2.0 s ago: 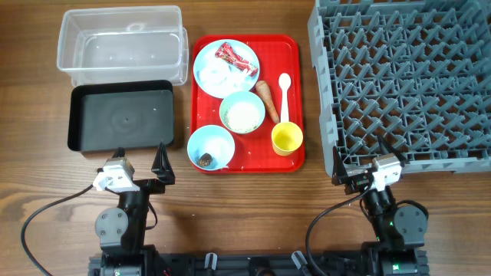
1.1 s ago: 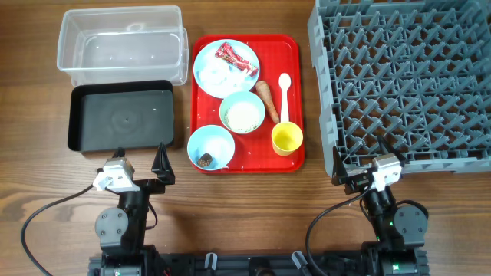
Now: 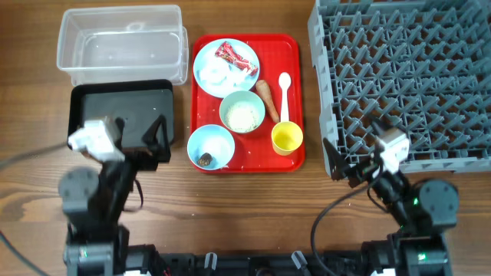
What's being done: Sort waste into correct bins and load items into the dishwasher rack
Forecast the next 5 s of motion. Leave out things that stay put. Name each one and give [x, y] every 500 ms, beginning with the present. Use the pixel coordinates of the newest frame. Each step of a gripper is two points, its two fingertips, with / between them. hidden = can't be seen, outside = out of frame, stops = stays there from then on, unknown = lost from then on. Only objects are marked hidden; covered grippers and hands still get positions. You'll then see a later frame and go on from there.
red candy wrapper: [236, 59] [236, 59] [236, 59] hidden hidden hidden [138, 46] hidden [130, 46] stops
crumpled white napkin: [222, 75] [222, 75] [222, 75] [222, 75] [227, 77] [193, 46] [145, 61] stops
robot's left gripper: [122, 119]/[161, 117] [196, 65]/[235, 66] [218, 51]/[253, 43] [218, 72]/[248, 62] [230, 72]/[230, 72] [205, 28]/[205, 28] [116, 37]/[148, 20] [133, 32]/[173, 24] [221, 91]/[250, 100] [251, 123]/[264, 131] [254, 120]/[263, 125]
robot's right gripper: [325, 139]/[366, 115] [326, 90]/[366, 70] [322, 94]/[358, 81] [319, 99]/[354, 88] [319, 99]/[354, 88] [319, 99]/[354, 88] [319, 98]/[354, 87] [319, 91]/[354, 81] stops

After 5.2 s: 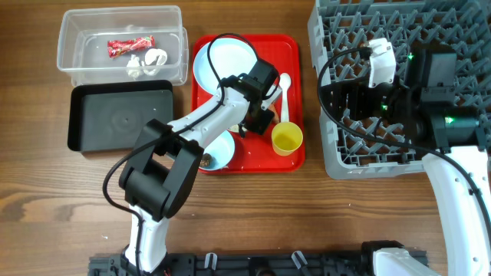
green bowl: [242, 112] [242, 111] [201, 105] [163, 102] [145, 103] [139, 100] [140, 100] [166, 99] [199, 98] [231, 97] [246, 112]
white rice: [242, 117] [242, 116] [200, 110] [160, 115] [139, 129] stops
robot's left gripper: [257, 123]/[259, 125] [258, 121]/[259, 122] [257, 93]/[257, 93] [148, 92]/[148, 91] [141, 94]/[141, 94] [132, 89]/[132, 89] [130, 86]/[130, 86] [158, 70]/[158, 70] [250, 95]/[250, 95] [252, 112]/[252, 112] [246, 115]/[255, 121]

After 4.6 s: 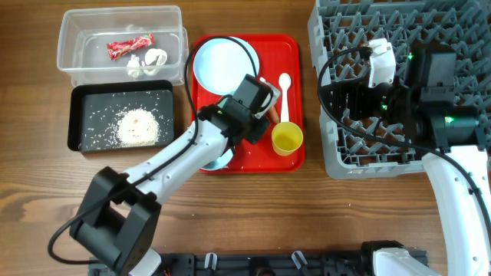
green bowl: [239, 107] [248, 114] [255, 120] stops
light blue bowl: [211, 147] hidden hidden hidden [129, 104] [152, 116] [190, 137] [213, 149] stops
robot's left gripper: [253, 116]/[255, 118] [232, 111]/[246, 117] [226, 159]/[239, 163] [227, 157]/[227, 157] [147, 91]/[147, 91] [124, 93]/[124, 93] [220, 125]/[220, 125] [231, 151]/[241, 154] [252, 121]/[270, 126] [268, 132]/[283, 137] [270, 128]/[270, 128]

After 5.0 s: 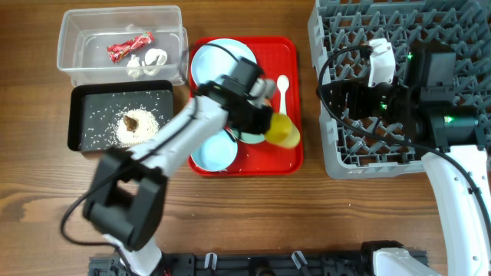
yellow cup: [282, 131] [245, 77] [248, 81] [262, 72] [309, 88] [329, 115] [348, 143] [352, 149] stops
robot's left gripper: [270, 128]/[270, 128] [232, 77]/[232, 77] [238, 81]/[238, 81] [237, 79]/[238, 79] [215, 92]/[220, 90] [201, 95]/[208, 94] [201, 97]/[207, 95] [213, 99]/[223, 98] [273, 128]/[283, 138] [238, 93]/[257, 94] [170, 88]/[188, 78]
robot's right gripper: [318, 90]/[352, 83] [270, 91]/[277, 65] [248, 97]/[251, 74] [257, 88]/[261, 69] [326, 94]/[350, 93] [357, 136]/[385, 141] [346, 135]/[378, 141] [321, 83]/[351, 86] [323, 83]/[355, 85] [307, 82]/[335, 85] [260, 121]/[277, 121]

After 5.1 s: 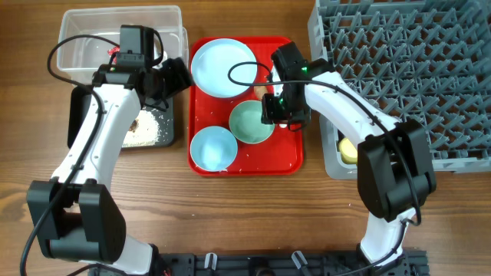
green bowl: [252, 122] [252, 122] [321, 63] [390, 5] [366, 24] [343, 44] [338, 48] stops
light blue bowl: [214, 149] [214, 149] [212, 149] [210, 150] [210, 150] [210, 150] [216, 145] [224, 138] [247, 125] [334, 88] [375, 74]
robot's right gripper: [264, 120]/[278, 120] [265, 120]/[275, 120] [307, 86]/[307, 86] outside [365, 12]/[365, 12] [315, 29]/[340, 10] [236, 80]/[267, 69] [228, 153]/[240, 155] [283, 112]/[283, 112] [409, 46]/[409, 46] [382, 66]/[382, 66]

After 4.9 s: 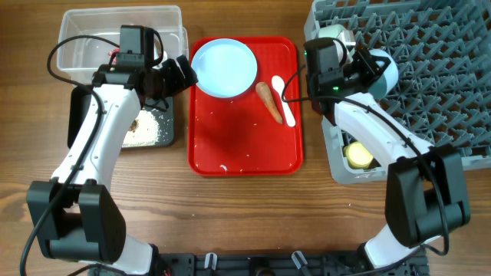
light blue bowl: [379, 73] [361, 79] [348, 102] stops
light blue plate: [224, 68] [224, 68] [224, 68] [224, 68] [224, 68] [235, 45] [244, 26] hidden [391, 39] [384, 50] [386, 49]
robot's right gripper: [388, 61]/[388, 61] [355, 72]/[358, 68] [286, 61]/[318, 39] [235, 42]/[274, 41] [245, 67]/[258, 67] [257, 71]/[257, 71] [310, 6]/[310, 6] outside [430, 0]/[431, 0] [382, 24]/[408, 8] [267, 66]/[291, 63]

